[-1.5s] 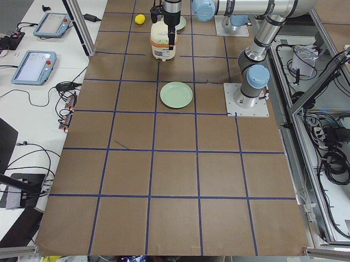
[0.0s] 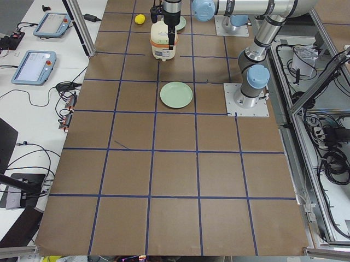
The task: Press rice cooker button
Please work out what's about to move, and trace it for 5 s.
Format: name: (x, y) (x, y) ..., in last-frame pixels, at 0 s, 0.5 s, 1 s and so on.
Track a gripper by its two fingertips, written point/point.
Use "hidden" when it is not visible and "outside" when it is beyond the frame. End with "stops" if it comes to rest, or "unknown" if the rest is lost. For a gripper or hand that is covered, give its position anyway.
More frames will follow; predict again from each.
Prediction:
robot's right gripper: outside outside (166, 7)/(166, 7) (163, 11)/(163, 11) (162, 13)/(162, 13) (159, 15)/(159, 15) (160, 18)/(160, 18) (161, 19)/(161, 19) stops

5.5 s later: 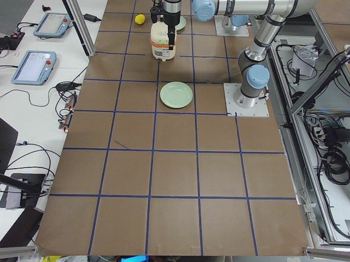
robot's right gripper: (162, 21)/(162, 21) (162, 21)/(162, 21) (162, 22)/(162, 22) (162, 22)/(162, 22) (162, 21)/(162, 21) (164, 10)/(163, 9) outside outside outside outside outside

